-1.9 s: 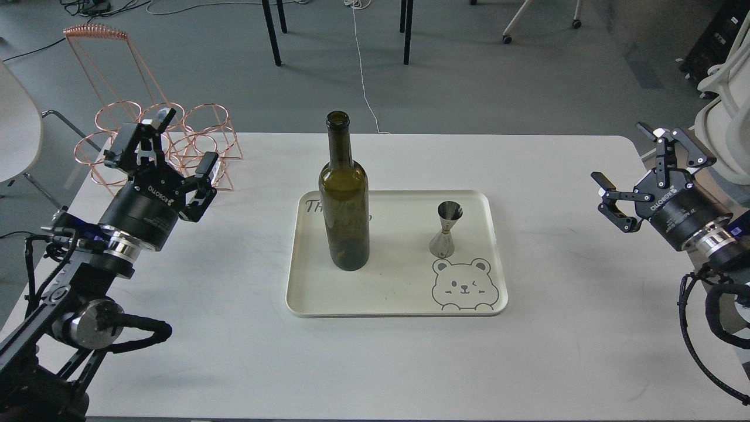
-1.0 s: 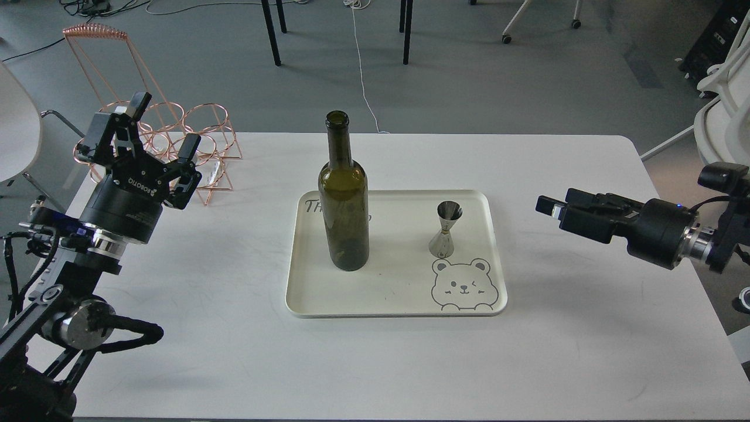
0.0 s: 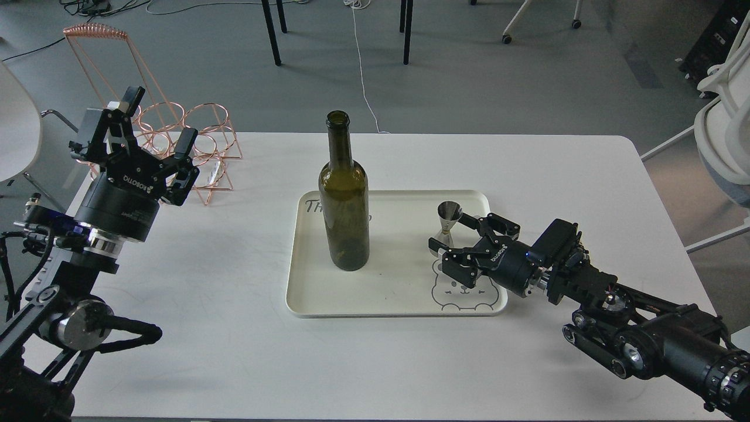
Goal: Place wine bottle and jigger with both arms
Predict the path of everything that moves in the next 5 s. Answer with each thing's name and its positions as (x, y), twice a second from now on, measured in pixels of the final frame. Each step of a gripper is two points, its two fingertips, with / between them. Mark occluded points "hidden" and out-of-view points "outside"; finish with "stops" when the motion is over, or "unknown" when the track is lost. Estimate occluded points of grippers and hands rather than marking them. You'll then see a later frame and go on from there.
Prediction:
steel jigger: (445, 230) (511, 217) (577, 204) (617, 210) (600, 221) (597, 225) stops
robot's left gripper: (137, 87)/(189, 126) (136, 87)/(189, 125) (137, 84)/(190, 122) (138, 82)/(192, 121) (138, 82)/(192, 121) (138, 81)/(192, 120) (137, 74)/(189, 114) (250, 131)/(239, 132) (315, 160)/(285, 127) (357, 154)/(330, 125) (365, 135)/(361, 131)
robot's right gripper: (430, 234)/(445, 221) (429, 213)/(434, 208) (548, 159)/(554, 157) (602, 193)/(610, 191) (578, 208)/(596, 205) (584, 218)/(620, 210) (675, 221)/(712, 226) (650, 75)/(625, 122) (636, 70)/(606, 118) stops

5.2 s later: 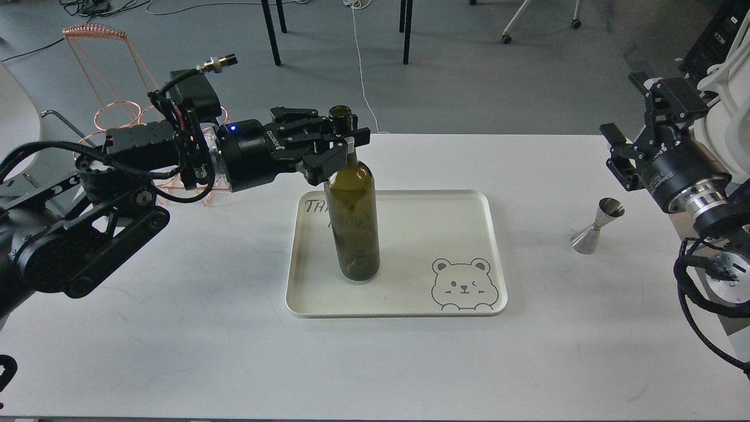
dark green wine bottle: (352, 205) (264, 64) (184, 58) (167, 70) (166, 75) (170, 82) (174, 96) (181, 114) (182, 121) (184, 128) (184, 130)
robot's left gripper: (366, 123)/(363, 120) outside outside outside outside outside (162, 6)/(154, 3) (170, 30)/(157, 26) (180, 38)/(142, 26) (170, 20)/(127, 13) outside
robot's right gripper: (636, 73)/(606, 121) (635, 76)/(605, 123) (633, 79)/(604, 126) (633, 81)/(604, 128) (633, 81)/(604, 128) (633, 81)/(604, 128) (632, 84)/(603, 131) (630, 89)/(602, 135) stops

